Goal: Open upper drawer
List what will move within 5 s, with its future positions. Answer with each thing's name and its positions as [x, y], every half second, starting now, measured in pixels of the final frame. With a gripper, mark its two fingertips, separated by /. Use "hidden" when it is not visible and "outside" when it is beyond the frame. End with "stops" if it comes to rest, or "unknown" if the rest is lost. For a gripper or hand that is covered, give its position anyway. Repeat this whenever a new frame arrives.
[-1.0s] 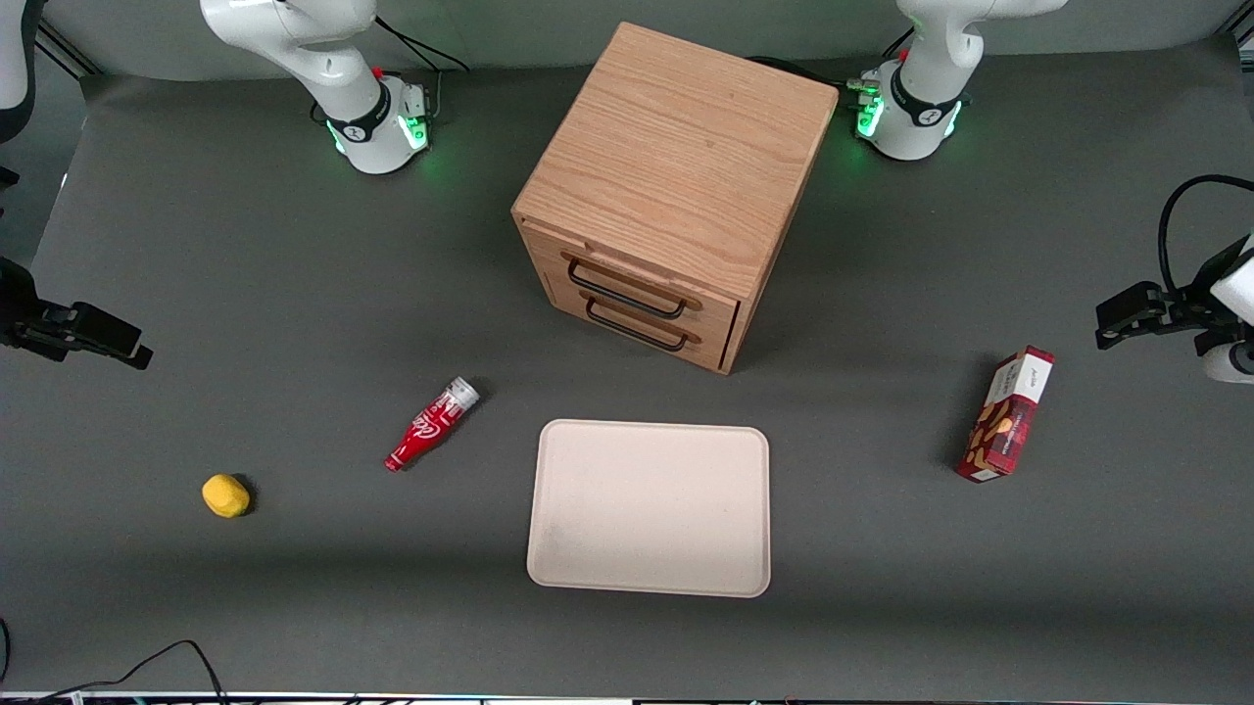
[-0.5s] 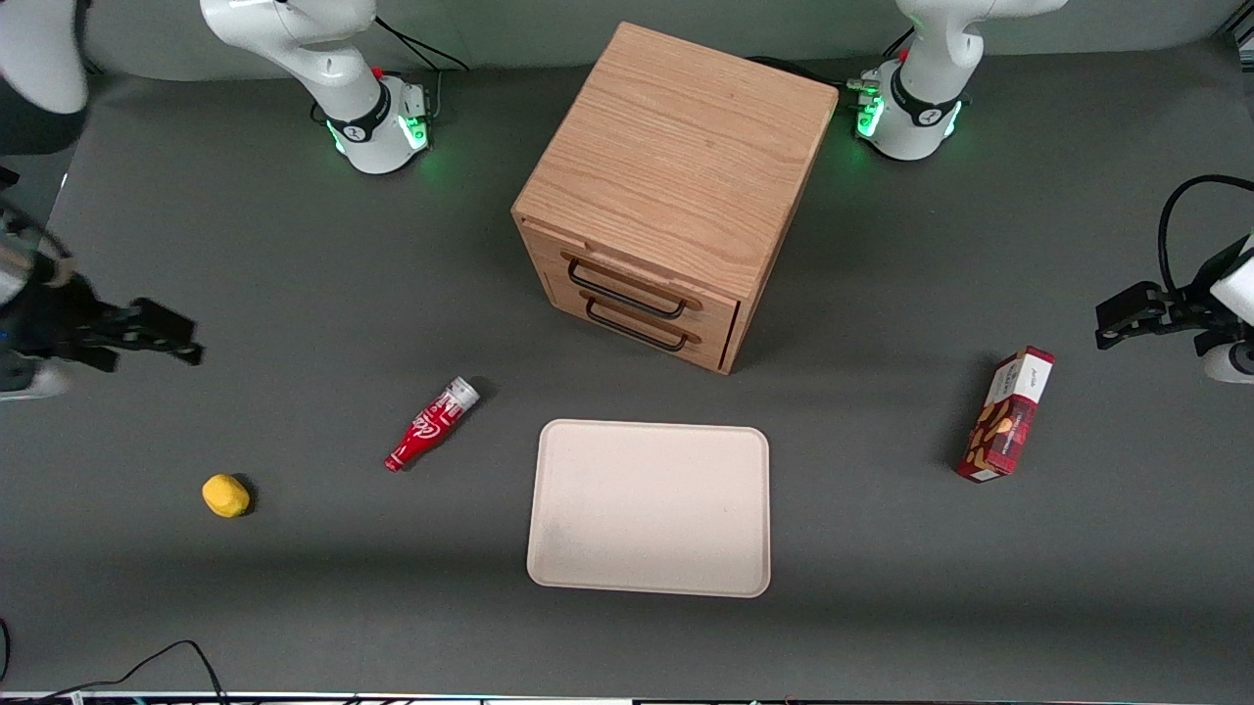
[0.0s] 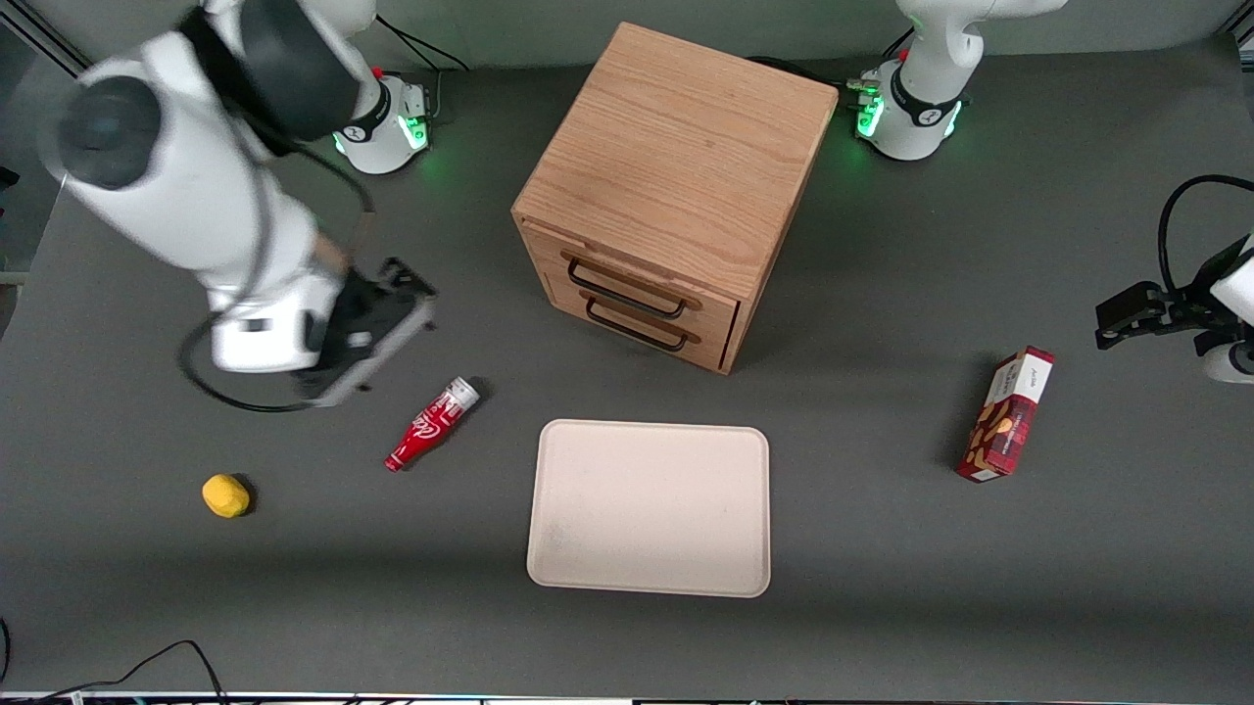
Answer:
wooden upper drawer with black handle: [658, 221] [658, 221] [658, 221] [658, 221] [654, 230] [635, 269] [607, 327] [598, 347] stops
gripper: [366, 383]/[426, 328] [549, 375]/[585, 315] [608, 362]/[641, 304] [608, 356]/[640, 301] [598, 371]/[627, 315] [577, 422]/[607, 365] [522, 484]/[558, 425] [480, 521]/[522, 460] [378, 487]/[438, 428] [119, 368]/[210, 339] [25, 288]/[108, 285]

